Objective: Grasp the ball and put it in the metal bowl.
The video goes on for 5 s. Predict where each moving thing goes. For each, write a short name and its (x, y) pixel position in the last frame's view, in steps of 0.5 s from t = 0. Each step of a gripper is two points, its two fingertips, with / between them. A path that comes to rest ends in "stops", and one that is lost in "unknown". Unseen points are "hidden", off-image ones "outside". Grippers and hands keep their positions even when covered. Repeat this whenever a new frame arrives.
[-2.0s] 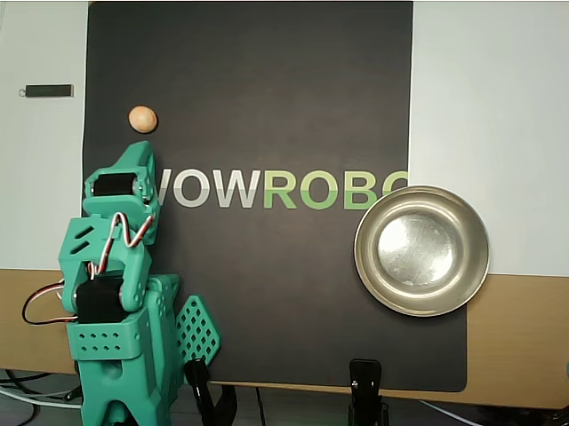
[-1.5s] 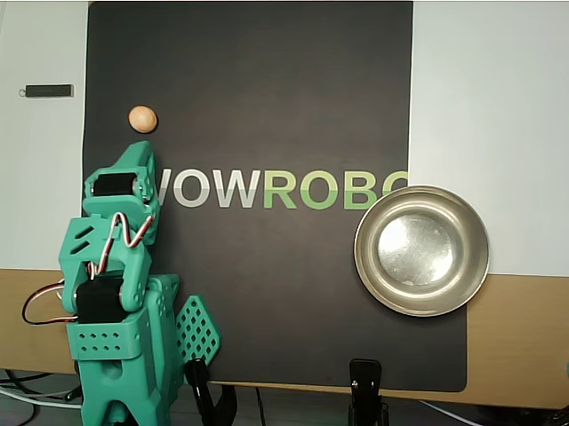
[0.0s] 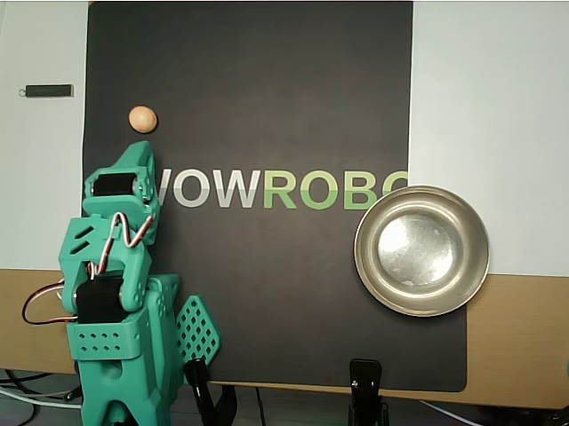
teal robot gripper: (146, 143)/(143, 142) (146, 143)/(143, 142) (146, 143)/(143, 142) (134, 141)/(133, 138) (123, 139)/(122, 134) (120, 137)/(119, 132) (128, 134)/(126, 129) (132, 130)/(129, 126) (136, 125)/(130, 122) (137, 121)/(129, 119) (138, 120)/(116, 117)

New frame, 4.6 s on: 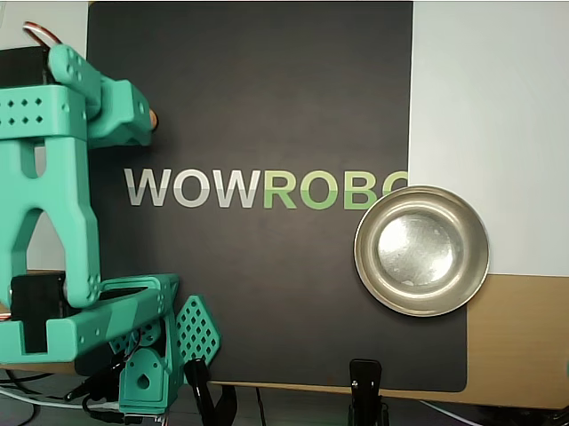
teal robot gripper: (138, 121)/(129, 119) (138, 120)/(113, 116) (140, 117)/(112, 114) (143, 115)/(111, 112) (146, 113)/(110, 110) (149, 118)/(114, 115) (149, 118)/(114, 115) (149, 118)/(113, 115) (149, 118)/(114, 115) (153, 118)/(118, 115) (154, 118)/(119, 115)

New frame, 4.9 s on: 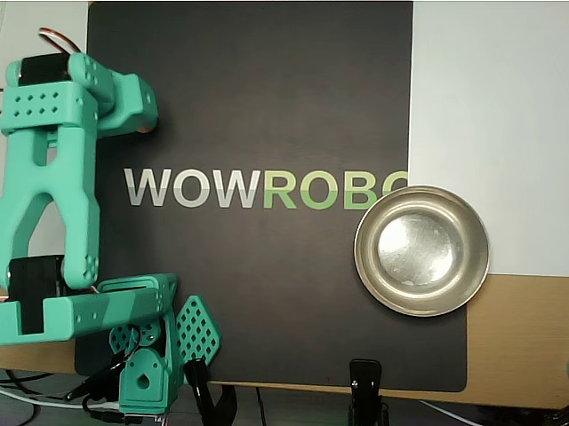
tan wooden ball: (143, 119) (143, 119) (143, 119) (143, 119) (144, 119) (146, 117) (147, 116) (147, 116) (149, 115) (152, 114) (153, 109)
teal robot gripper: (154, 118)/(118, 115) (155, 118)/(120, 115) (161, 118)/(125, 116) (164, 120)/(129, 117) (166, 119)/(131, 116) (167, 117)/(132, 115) (166, 114)/(132, 115) (165, 111)/(131, 116) (164, 111)/(135, 115) (165, 110)/(140, 114) (165, 106)/(140, 109)

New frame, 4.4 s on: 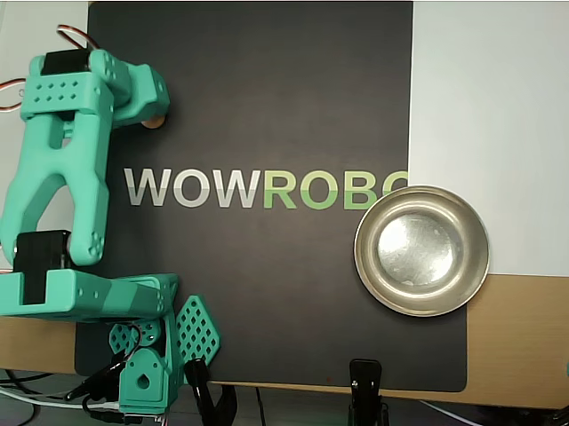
tan wooden ball: (152, 114) (153, 110) (154, 106) (148, 104) hidden hidden (161, 92) (165, 99) (187, 120) (227, 133) (268, 140)
teal robot gripper: (164, 111)/(140, 114) (165, 106)/(140, 110) (166, 102)/(141, 106) (160, 101)/(136, 104) (159, 98)/(134, 103) (163, 96)/(140, 95) (163, 101)/(147, 85) (165, 111)/(156, 88) (181, 132)/(182, 107) (220, 144)/(226, 120) (277, 163)/(289, 140)

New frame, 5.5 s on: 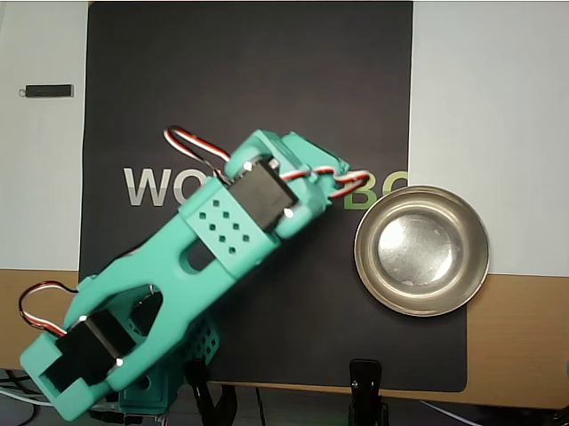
tan wooden ball: hidden hidden hidden hidden hidden hidden hidden (412, 220) hidden hidden (413, 256)
teal robot gripper: (319, 192)/(337, 172) (357, 225)/(378, 210) (383, 243)/(405, 232) (409, 261)/(433, 254) (420, 248)/(444, 242) (423, 248)/(447, 242) (423, 248)/(455, 237) (422, 247)/(460, 230) (413, 240)/(449, 222) (405, 234)/(439, 215) (393, 221)/(423, 201)

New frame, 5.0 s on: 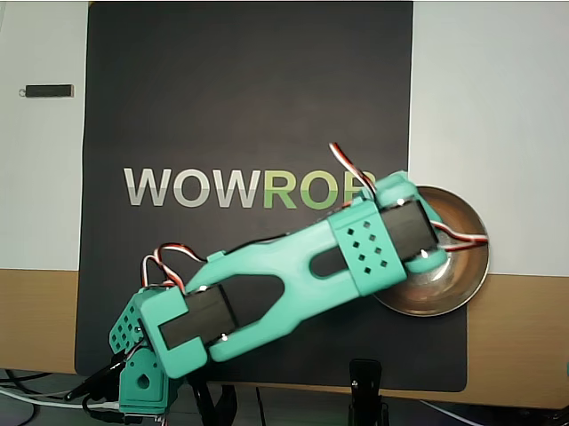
teal robot gripper: (393, 221)/(423, 201) (340, 192)/(364, 171) (252, 170)/(266, 146) (197, 157)/(204, 137) (143, 145)/(143, 128) (133, 129)/(132, 118) (135, 116)/(133, 110) (140, 119)/(137, 117) (146, 132)/(143, 131) (150, 143)/(148, 142) (150, 143)/(148, 142)

